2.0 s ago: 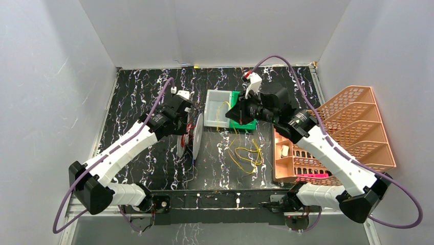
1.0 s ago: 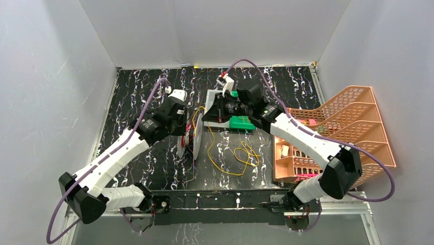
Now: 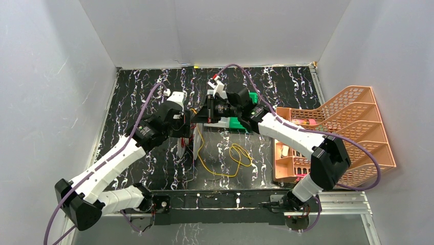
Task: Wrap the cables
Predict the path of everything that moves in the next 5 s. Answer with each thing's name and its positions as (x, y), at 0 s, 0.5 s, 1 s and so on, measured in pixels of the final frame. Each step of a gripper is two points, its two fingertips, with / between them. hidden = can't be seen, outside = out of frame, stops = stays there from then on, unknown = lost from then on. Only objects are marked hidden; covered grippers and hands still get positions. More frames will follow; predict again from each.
white cable spool: (190, 137) (190, 137) (190, 137) (189, 138) (189, 138) (189, 138) (187, 135) (183, 124) (180, 115) (179, 112) (180, 110)
yellow cable: (222, 154) (222, 155) (222, 155) (222, 155) (223, 154) (224, 150) (224, 149) (219, 141) (215, 137) (213, 134) (211, 133)
robot's left gripper: (176, 127)/(189, 128) (177, 128)/(188, 129) (178, 130)/(186, 131) (181, 131)/(182, 131) (180, 132)/(181, 132) (180, 129)/(182, 130) (175, 127)/(176, 127) (168, 114)/(169, 114) (166, 107)/(168, 108) stops
robot's right gripper: (192, 120)/(192, 120) (192, 123)/(192, 123) (191, 124)/(191, 124) (192, 125)/(192, 125) (197, 120)/(197, 120) (210, 121)/(211, 121) (219, 134)/(222, 133) (220, 144)/(226, 143) (230, 136)/(239, 133) (225, 156)/(232, 151) (217, 158)/(223, 151)

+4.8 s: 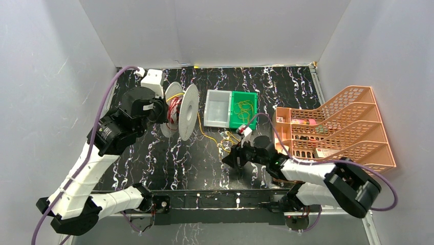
white cable spool: (180, 111) (181, 109) (180, 106) (176, 110) (173, 117) (177, 133) (189, 136) (195, 136) (194, 136) (193, 129) (193, 120)
yellow cable: (212, 133) (210, 133) (207, 131) (192, 141) (181, 149) (197, 143) (219, 119) (221, 128) (214, 132) stops
robot's left gripper: (166, 106)/(168, 106) (167, 104)/(169, 104) (165, 101)/(166, 101) (162, 97)/(163, 97) (162, 103)/(163, 103) (164, 115)/(165, 115) (172, 125)/(173, 125) (183, 128)/(184, 129) (183, 129)/(184, 130) (181, 125)/(182, 126) (178, 116)/(179, 117)
robot's right gripper: (222, 159)/(229, 153) (217, 160)/(222, 153) (214, 162)/(214, 162) (197, 171)/(197, 171) (180, 173)/(180, 173) (180, 149)/(180, 149) (211, 111)/(211, 111) (236, 103)/(236, 103) (231, 121)/(231, 121) (228, 126)/(230, 125) (236, 129)/(242, 126)

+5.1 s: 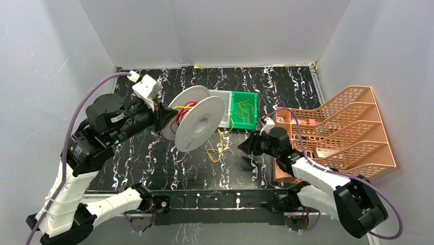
white cable spool: (193, 118) (193, 112) (193, 108) (192, 107) (186, 99) (182, 79) (180, 75) (171, 87) (170, 94) (171, 101) (173, 111)
yellow cable: (215, 133) (216, 127) (216, 124) (215, 123) (210, 119) (205, 118) (196, 128) (182, 139) (198, 122) (216, 108) (228, 106)
robot's left gripper: (177, 109)/(178, 110) (178, 103)/(179, 104) (177, 100)/(178, 101) (176, 100)/(177, 101) (168, 90)/(169, 90) (168, 72)/(170, 72) (172, 66)/(173, 66) (159, 79)/(160, 79) (159, 81)/(160, 81) (163, 90)/(164, 90) (168, 104)/(169, 105)
robot's right gripper: (239, 145)/(244, 145) (229, 150)/(234, 151) (222, 143)/(227, 144) (221, 137)/(223, 137) (224, 143)/(224, 143) (219, 168)/(219, 168) (204, 193)/(204, 193) (197, 166)/(197, 166) (228, 119)/(228, 119) (274, 87)/(274, 87) (287, 79)/(287, 79)

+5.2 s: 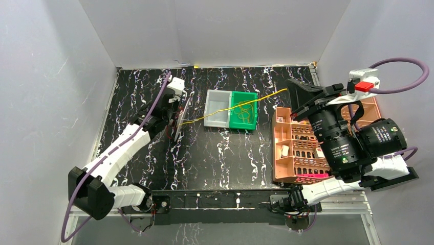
white cable spool: (174, 118) (174, 127) (173, 131) (173, 134) (176, 138) (184, 139) (191, 125) (189, 105) (177, 92) (169, 89) (167, 95)
yellow cable: (231, 109) (220, 115) (209, 107) (214, 105) (225, 113) (223, 122) (215, 121) (205, 113) (197, 113) (190, 122) (183, 129)
robot's left gripper: (168, 106)/(169, 107) (170, 114)/(171, 115) (171, 117)/(172, 117) (168, 122)/(169, 122) (171, 125)/(172, 126) (175, 124)/(176, 125) (178, 108)/(179, 109) (165, 87)/(167, 87) (155, 81)/(156, 81) (154, 80)/(155, 80) (154, 90)/(155, 90)
robot's right gripper: (287, 79)/(287, 79) (264, 85)/(264, 85) (228, 69)/(228, 69) (267, 63)/(267, 63) (272, 85)/(272, 85) (271, 106)/(271, 106) (258, 125)/(258, 125) (234, 138)/(234, 138) (224, 155)/(224, 155) (206, 163)/(206, 163) (203, 143)/(203, 143)

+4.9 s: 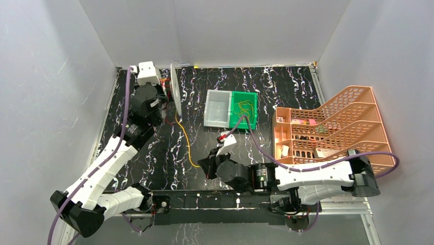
white cable spool: (167, 91) (166, 108) (172, 120) (183, 128) (193, 129) (200, 120) (203, 108) (204, 102) (207, 100) (208, 98) (207, 104)
yellow cable: (182, 129) (183, 129) (191, 121) (202, 113) (209, 114) (210, 112) (207, 108) (204, 109) (205, 108) (205, 106) (205, 110)
robot's left gripper: (154, 83)/(155, 83) (156, 95)/(158, 95) (166, 104)/(167, 104) (178, 115)/(179, 116) (185, 117)/(186, 118) (186, 105)/(187, 105) (183, 93)/(184, 93) (185, 91)/(186, 91) (187, 90)/(188, 89) (188, 95)/(189, 94) (189, 104)/(189, 103)
robot's right gripper: (199, 160)/(199, 160) (208, 132)/(208, 132) (220, 90)/(220, 90) (230, 77)/(230, 77) (239, 103)/(239, 103) (240, 113)/(240, 113) (230, 123)/(230, 123) (221, 125)/(221, 125) (214, 121)/(214, 121) (210, 117)/(210, 117) (209, 123)/(209, 123)

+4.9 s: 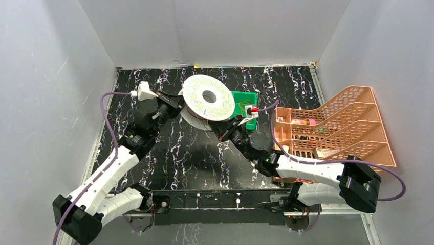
white cable spool: (206, 102) (208, 109) (211, 112) (213, 115) (214, 118) (212, 115) (204, 128) (198, 143) (197, 148) stops
yellow cable: (204, 108) (206, 115) (209, 117) (211, 119) (211, 122) (209, 119) (200, 127) (194, 138) (193, 145) (194, 149) (196, 151)
robot's left gripper: (187, 97)/(188, 96) (190, 107)/(191, 106) (192, 108)/(192, 107) (195, 112)/(195, 112) (194, 115)/(195, 114) (192, 111)/(192, 110) (189, 114)/(189, 114) (185, 125)/(186, 125) (185, 137)/(186, 137) (182, 139)/(183, 139) (181, 147)/(182, 146)
robot's right gripper: (208, 120)/(208, 120) (210, 124)/(210, 124) (213, 126)/(213, 126) (219, 133)/(222, 132) (227, 137)/(231, 137) (235, 140)/(240, 140) (241, 141)/(246, 141) stops

